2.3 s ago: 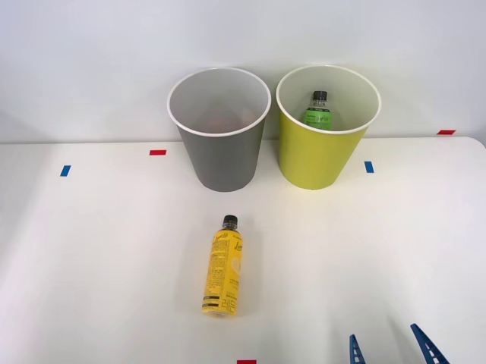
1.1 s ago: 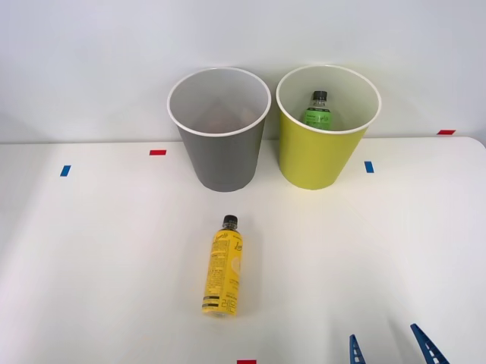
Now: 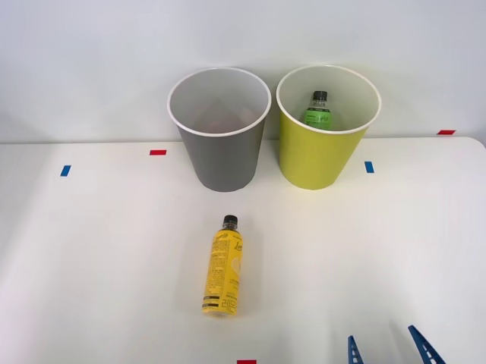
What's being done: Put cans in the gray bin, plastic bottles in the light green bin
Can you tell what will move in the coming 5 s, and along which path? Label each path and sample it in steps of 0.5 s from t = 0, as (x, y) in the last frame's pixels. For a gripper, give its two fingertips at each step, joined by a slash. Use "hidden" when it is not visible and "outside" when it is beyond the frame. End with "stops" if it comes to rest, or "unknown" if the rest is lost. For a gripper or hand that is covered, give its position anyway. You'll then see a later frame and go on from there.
robot's right gripper: (354, 340)/(410, 330) (347, 339)/(400, 328) (340, 291)/(384, 278) (330, 270)/(372, 262) (307, 248)/(357, 252) (255, 240)/(305, 250) (229, 235)/(279, 249) (217, 238)/(265, 251) (208, 243)/(256, 256) (202, 244)/(249, 258) (207, 248)/(253, 261)

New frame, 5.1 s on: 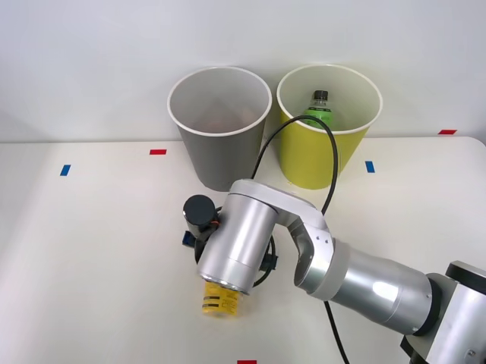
yellow-labeled plastic bottle: (223, 268) (223, 268) (222, 267) (226, 261) (242, 246) (258, 230) (252, 205) (235, 163) (230, 92) (261, 39) (304, 19)
robot's right gripper: (205, 248)/(250, 261) (207, 250)/(252, 263) (215, 251)/(240, 258) (218, 245)/(226, 246) (231, 223)/(239, 221) (249, 209)/(256, 205) (239, 197)/(247, 192) (217, 147)/(225, 143) (206, 67)/(217, 66) (248, 3)/(257, 3) outside

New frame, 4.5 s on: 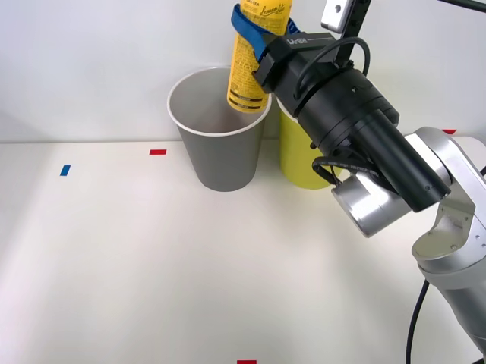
yellow-labeled plastic bottle: (257, 41) (302, 19) (327, 20) (330, 20) (315, 104) (310, 132) stops
green-labeled plastic bottle: (316, 133) (316, 133) (316, 133) (316, 133) (332, 135) (338, 136) stops
robot's right gripper: (245, 6)/(254, 6) outside outside outside outside (309, 49)/(365, 29) (318, 117)/(369, 100) (327, 176)/(371, 168) (333, 205)/(376, 203) (316, 219)/(359, 214) (311, 243)/(361, 232)

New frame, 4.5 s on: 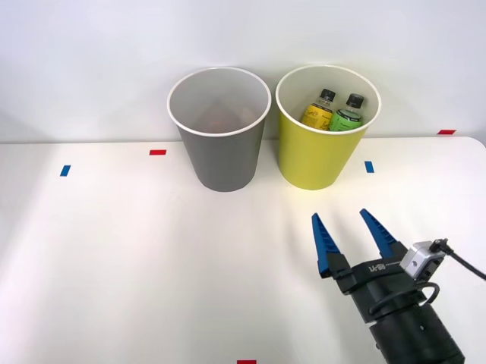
robot's right gripper: (317, 218)/(361, 213) (310, 241)/(359, 230) (324, 288)/(376, 275) (341, 317)/(398, 304) (334, 340)/(396, 329) (337, 348)/(399, 335) (338, 352)/(400, 339) stops

